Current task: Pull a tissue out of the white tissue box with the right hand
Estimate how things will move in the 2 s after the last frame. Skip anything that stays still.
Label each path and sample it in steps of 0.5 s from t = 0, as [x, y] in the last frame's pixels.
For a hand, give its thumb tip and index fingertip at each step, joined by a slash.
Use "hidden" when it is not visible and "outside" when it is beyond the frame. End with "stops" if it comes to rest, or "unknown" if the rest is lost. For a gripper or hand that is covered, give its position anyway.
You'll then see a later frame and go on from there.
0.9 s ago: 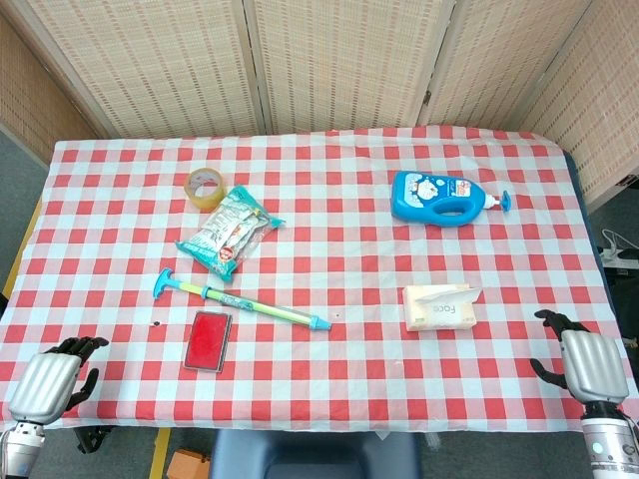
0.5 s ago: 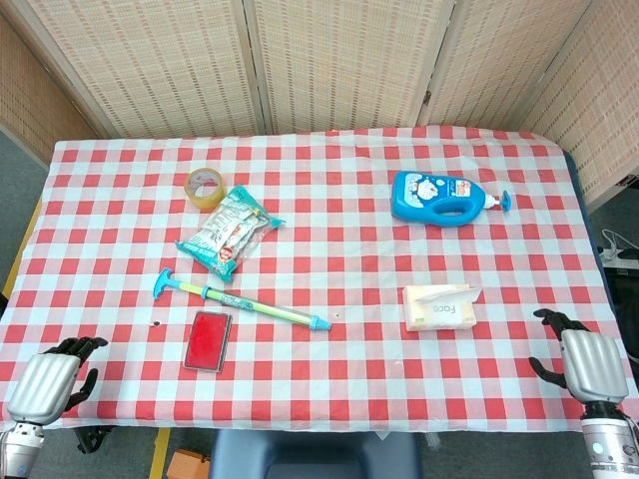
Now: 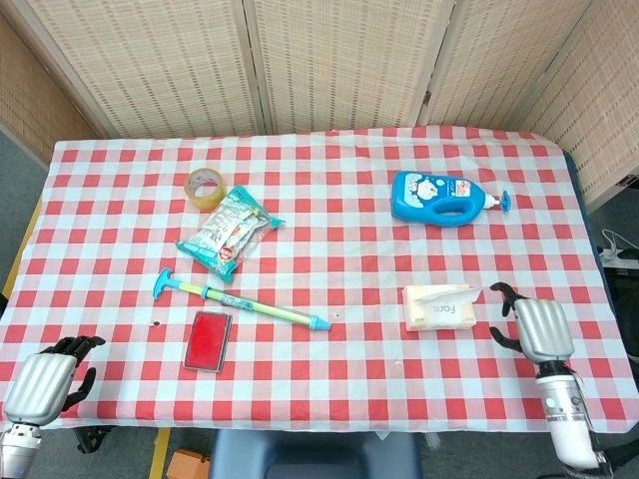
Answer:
white tissue sheet: [449, 296] [449, 296] [515, 314] [548, 326] [537, 328]
right robot hand: [491, 328]/[491, 287] [467, 297]/[465, 289] [545, 320]/[543, 305] [584, 336]/[584, 313] [574, 339]/[576, 310]

